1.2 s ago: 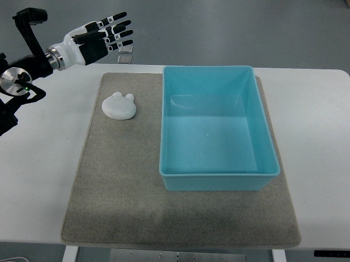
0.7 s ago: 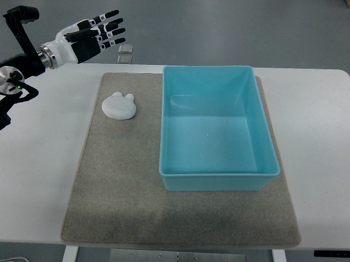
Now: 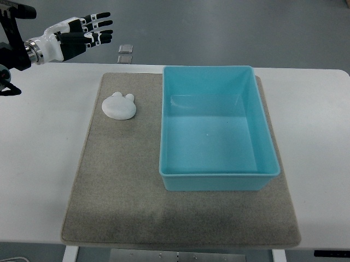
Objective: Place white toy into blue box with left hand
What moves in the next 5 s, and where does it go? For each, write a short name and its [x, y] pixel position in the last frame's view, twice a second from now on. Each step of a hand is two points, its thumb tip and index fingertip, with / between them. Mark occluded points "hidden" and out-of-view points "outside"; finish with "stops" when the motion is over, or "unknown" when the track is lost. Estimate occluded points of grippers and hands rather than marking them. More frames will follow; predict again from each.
white bunny toy: [119, 106] [119, 106] [119, 106] [119, 106] [119, 105] [118, 100] [130, 69] [169, 72] [201, 109] [200, 129] [188, 134]
black and white robot hand: [112, 37]/[110, 14] [117, 75]/[130, 35] [108, 111]/[129, 72] [111, 124]/[134, 88] [115, 120]/[132, 91] [118, 106]/[123, 82] [129, 77]/[134, 47] [167, 80]/[178, 49] [194, 108]/[217, 72] [180, 90]/[206, 51] [149, 34]/[155, 9]

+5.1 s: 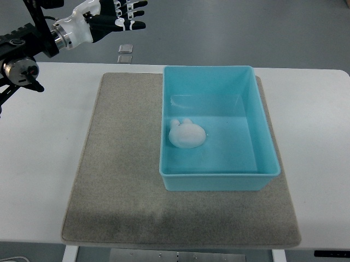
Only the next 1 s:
black and white robot hand: [145, 26]/[147, 3] [98, 25]/[96, 10] [98, 24]/[98, 10]

